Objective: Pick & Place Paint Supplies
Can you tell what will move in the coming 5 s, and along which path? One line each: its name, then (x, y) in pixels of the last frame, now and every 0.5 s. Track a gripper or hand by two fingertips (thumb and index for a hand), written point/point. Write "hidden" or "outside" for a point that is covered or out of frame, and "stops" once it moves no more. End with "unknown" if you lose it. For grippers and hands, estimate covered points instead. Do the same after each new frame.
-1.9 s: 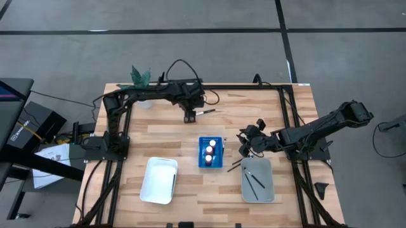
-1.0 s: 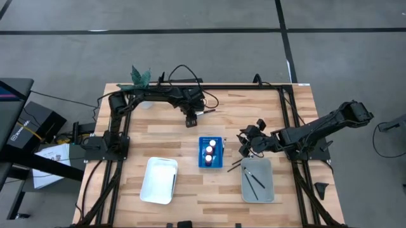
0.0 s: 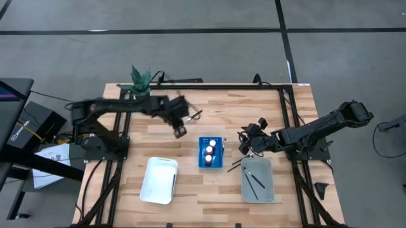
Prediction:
wide-bristled black paintbrush: (191, 118) (181, 142) (170, 165) (163, 174) (162, 177) (163, 180) (163, 180) (163, 181) (165, 181) stops
robot's left gripper: (183, 125)/(183, 125) (170, 159)/(170, 159) (161, 182)/(161, 183) (154, 189)/(154, 189) (152, 184)/(155, 187) (156, 173)/(159, 177) (135, 192)/(135, 192) (139, 193)/(139, 193) (145, 193)/(145, 193) (141, 172)/(141, 172) (170, 152)/(170, 152)

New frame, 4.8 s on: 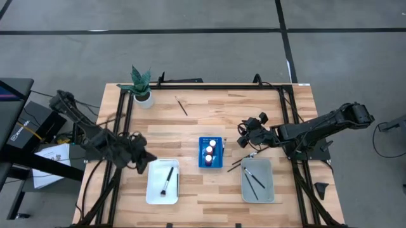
robot's left gripper: (157, 158)/(157, 158) (190, 143)/(190, 143) (204, 107)/(204, 107) (199, 95)/(199, 95) (185, 99)/(185, 99) (181, 102)/(181, 103) (178, 103)/(176, 105) (179, 101)/(178, 103) (178, 104)/(178, 104) (182, 112)/(182, 112) (190, 125)/(190, 125)

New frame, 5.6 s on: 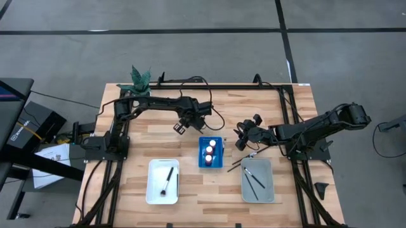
thin black paintbrush: (195, 126) (195, 126) (194, 126) (194, 125) (195, 122) (189, 117) (181, 130) (178, 161) (171, 176) (169, 179) (175, 184)
robot's left gripper: (189, 120)/(187, 122) (183, 117)/(182, 118) (183, 117)/(182, 119) (184, 118)/(184, 118) (182, 118)/(182, 118) (175, 118)/(175, 118) (166, 140)/(166, 140) (166, 176)/(166, 176) (160, 194)/(160, 194) stops

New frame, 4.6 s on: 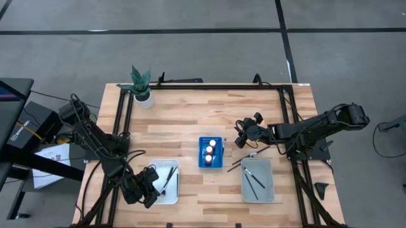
thin black paintbrush: (169, 179) (175, 185) stops
robot's left gripper: (159, 195)/(159, 196) (158, 194)/(159, 197) (160, 190)/(161, 193) (160, 153)/(160, 156) (159, 134)/(160, 137) (160, 139)/(161, 143) (160, 142)/(160, 146) stops
robot's right gripper: (234, 127)/(238, 123) (235, 127)/(238, 123) (235, 126)/(238, 122) (231, 118)/(235, 115) (227, 132)/(231, 133) (226, 134)/(230, 135) (228, 131)/(228, 129) (228, 141)/(227, 139) (226, 141)/(224, 139) (223, 143)/(222, 140) (227, 144)/(224, 140)

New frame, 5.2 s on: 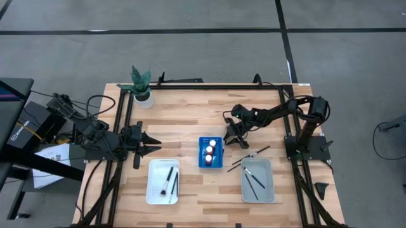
black paintbrush with silver ferrule: (224, 149) (225, 152) (226, 155) (225, 159) (225, 161) (227, 163) (232, 165) (232, 161) (247, 177) (253, 179) (247, 172)
thin black paintbrush: (243, 159) (243, 159) (243, 159) (243, 159) (243, 159) (242, 158) (239, 156) (233, 152) stops
slim black paintbrush: (258, 152) (258, 152) (258, 152) (258, 152) (258, 152) (258, 151) (258, 149) (256, 142) stops
human hand: outside outside outside outside (367, 119)/(363, 120) (358, 170)/(353, 164) outside outside outside outside outside
robot's right gripper: (227, 146)/(224, 142) (230, 149)/(228, 145) (234, 152)/(232, 149) (236, 154)/(234, 152) (235, 155)/(234, 154) (238, 157)/(238, 157) (238, 154)/(238, 154) (239, 150)/(239, 150) (252, 164)/(252, 164) (260, 167)/(260, 167) (260, 167)/(259, 166)

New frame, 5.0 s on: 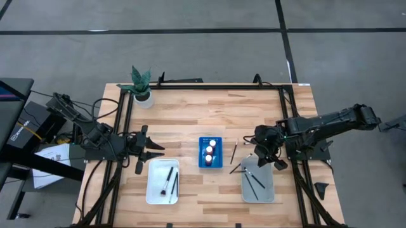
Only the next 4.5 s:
black paintbrush with silver ferrule: (247, 172) (254, 175) stops
robot's left gripper: (165, 150)/(165, 154) (165, 149)/(165, 154) (165, 150)/(165, 154) (165, 151)/(165, 156) (165, 152)/(165, 156) (166, 153)/(165, 157) (166, 153)/(165, 157) (166, 153)/(165, 157) (166, 151)/(166, 155) (176, 134)/(177, 138)
robot's right gripper: (260, 167)/(259, 166) (257, 165)/(256, 163) (243, 138)/(243, 136) (245, 146)/(245, 143) (244, 147)/(243, 141) (245, 147)/(245, 142) (245, 147)/(245, 144) (245, 145)/(245, 145) (238, 133)/(238, 133) (222, 122)/(222, 122)

